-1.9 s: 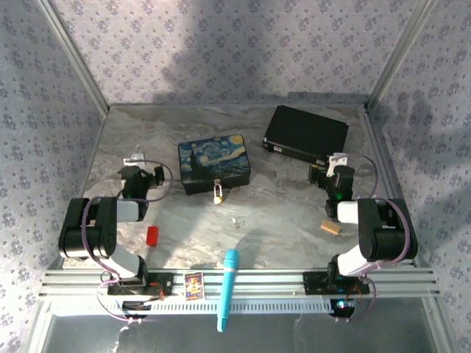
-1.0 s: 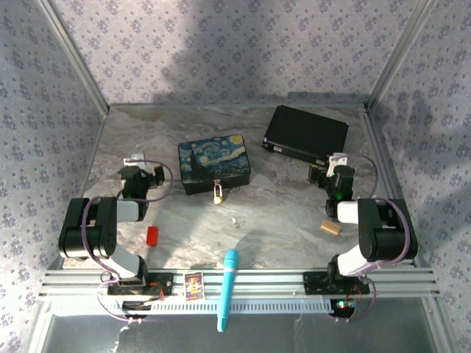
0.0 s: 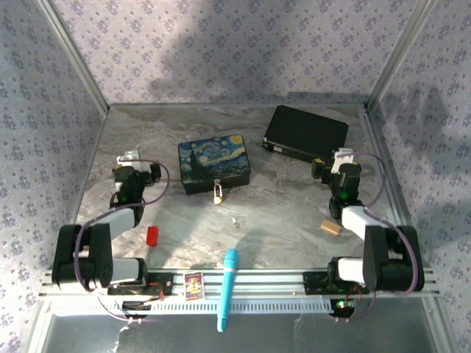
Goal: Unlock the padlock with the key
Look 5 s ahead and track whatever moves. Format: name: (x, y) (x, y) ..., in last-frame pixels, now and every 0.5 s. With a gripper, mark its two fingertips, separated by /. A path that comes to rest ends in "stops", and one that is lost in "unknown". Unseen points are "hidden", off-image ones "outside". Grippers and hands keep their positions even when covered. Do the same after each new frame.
small silver key on ring: (236, 223) (236, 223) (236, 223) hidden hidden hidden hidden (237, 215) (236, 214) (233, 213) (224, 196)
robot's left gripper: (126, 166)/(152, 162) (137, 170)/(156, 157) (186, 193)/(204, 184) (202, 204)/(219, 193) (201, 210)/(218, 199) (201, 212)/(218, 200) (206, 211)/(222, 200) (221, 211)/(232, 200) (236, 209)/(239, 206) (232, 205)/(232, 205) (221, 184)/(221, 184)
robot's right gripper: (320, 160)/(346, 162) (314, 154)/(338, 159) (256, 191)/(278, 187) (233, 225)/(247, 219) (235, 228)/(243, 224) (237, 226)/(241, 224) (242, 225)/(242, 225) (239, 219)/(239, 219) (238, 218)/(238, 218) (233, 218)/(245, 211) (229, 196)/(236, 193)

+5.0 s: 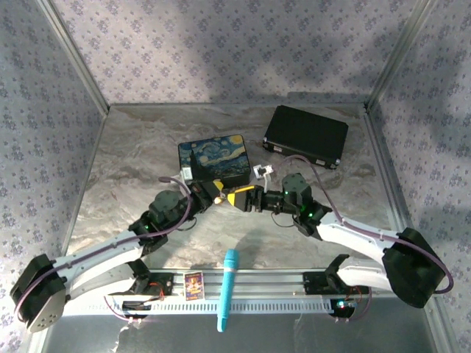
small silver key on ring: (224, 196) (220, 195) (220, 195) (221, 195) (222, 196) (221, 196) (220, 196) (226, 198) (236, 201) (241, 203) (241, 204)
robot's left gripper: (222, 185)/(222, 185) (220, 182)/(220, 182) (218, 182)/(218, 182) (219, 183)/(219, 183) (219, 184)/(219, 184) (219, 184)/(219, 184) (219, 184)/(219, 184) (213, 191)/(219, 184) (194, 194)/(211, 184) (209, 196)/(222, 192) (215, 198)/(224, 196)
robot's right gripper: (229, 196)/(236, 193) (220, 192)/(222, 191) (219, 193)/(220, 192) (224, 192)/(224, 192) (224, 193)/(225, 193) (222, 195)/(224, 195) (222, 194)/(223, 194) (224, 193)/(224, 193) (240, 203)/(240, 203) (243, 204)/(243, 204) (244, 206)/(244, 206)

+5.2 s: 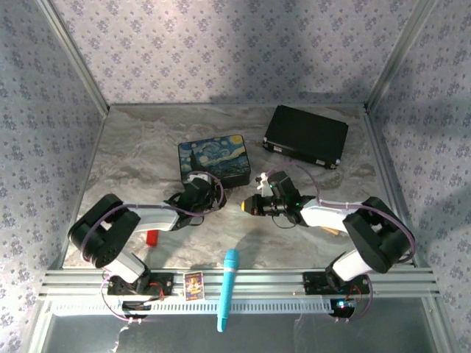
small silver key on ring: (241, 204) (238, 202) (237, 199) (236, 198) (233, 198) (230, 200) stops
robot's left gripper: (214, 198)/(223, 196) (220, 196)/(224, 196) (224, 195)/(226, 194) (226, 187)/(227, 186) (222, 194)/(223, 193) stops
robot's right gripper: (243, 206)/(243, 206) (240, 204)/(240, 204) (240, 199)/(240, 199) (238, 202)/(238, 202) (236, 200)/(236, 200) (233, 202)/(233, 202) stops

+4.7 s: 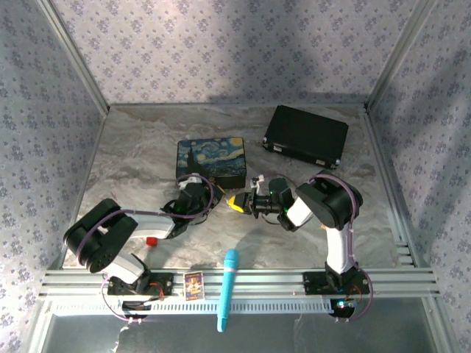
Starry Night tin box: (211, 163) (210, 163) (210, 163) (210, 161) (212, 161) (215, 162) (221, 166) (222, 168) stops
brass padlock: (217, 190) (217, 190) (216, 188) (217, 186) (219, 186) (223, 187) (227, 193) (226, 196) (226, 200) stops
small silver key on ring: (227, 200) (225, 198) (224, 196) (225, 193) (227, 193) (230, 192) (234, 198) (233, 204) stops
robot's left gripper: (220, 192)/(221, 191) (219, 192)/(221, 191) (219, 190)/(220, 189) (221, 187)/(222, 186) (224, 189)/(225, 188) (226, 188)/(227, 187) (231, 199)/(232, 198) stops
robot's right gripper: (230, 202)/(230, 202) (229, 201)/(229, 201) (227, 199)/(227, 200) (229, 196)/(229, 196) (231, 194)/(231, 194) (232, 192)/(232, 193) (240, 198)/(248, 200) (237, 216)/(249, 204) (235, 211)/(240, 204) (237, 208)/(238, 206) (238, 206)/(241, 204)

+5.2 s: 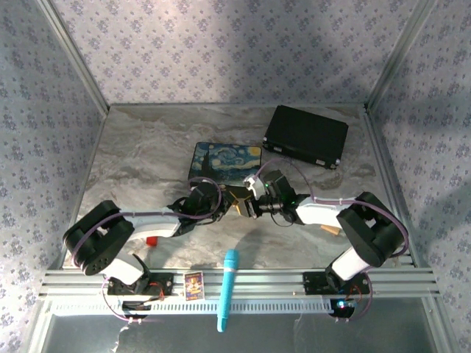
Starry Night tin box: (224, 171) (224, 171) (222, 173) (218, 171) (215, 171) (213, 172) (211, 171) stops
brass padlock: (229, 199) (227, 202) (222, 206) hidden hidden hidden hidden hidden hidden (208, 212) (208, 212)
small silver key on ring: (235, 206) (235, 210) (230, 215) (217, 215) (212, 216) hidden hidden hidden hidden hidden hidden
robot's left gripper: (233, 200)/(234, 199) (231, 205)/(232, 203) (227, 209)/(229, 207) (211, 209)/(213, 209) (208, 208)/(212, 207) (207, 210)/(212, 208) (202, 210)/(206, 209) (198, 208)/(203, 207) (198, 209)/(204, 209) (200, 212)/(205, 213) (200, 212)/(206, 213)
robot's right gripper: (238, 206)/(242, 204) (243, 206)/(251, 202) (245, 173)/(266, 174) (243, 174)/(260, 174) (240, 174)/(257, 174) (239, 173)/(256, 174) stops

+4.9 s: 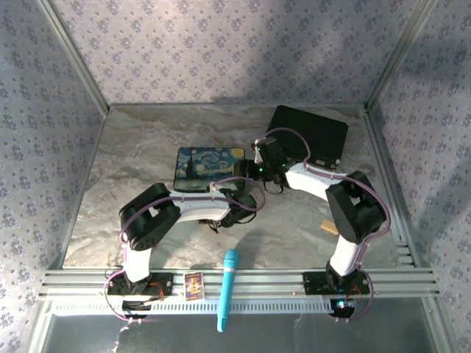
brass padlock: (208, 212) (208, 212) (208, 211) (207, 211) (206, 209) (206, 208) (205, 207) (205, 207) (206, 204) (213, 201) (218, 200)
small silver key on ring: hidden hidden hidden (208, 221) hidden hidden hidden hidden hidden (217, 213) (221, 213)
robot's left gripper: (200, 212)/(205, 213) (198, 212)/(213, 214) (197, 214)/(219, 217) (184, 199)/(210, 192) (163, 192)/(184, 178) (164, 197)/(184, 183) (164, 197)/(184, 184) (163, 198)/(184, 184) (164, 200)/(184, 186) (164, 197)/(187, 187) (192, 171)/(209, 183)
robot's right gripper: (237, 171)/(253, 172) (237, 171)/(254, 173) (238, 169)/(258, 171) (243, 153)/(265, 150) (211, 206)/(225, 198) (206, 211)/(218, 204) (206, 212)/(216, 204) (206, 210)/(216, 203) (204, 206)/(209, 203) (213, 203)/(215, 202) (221, 203)/(223, 202)

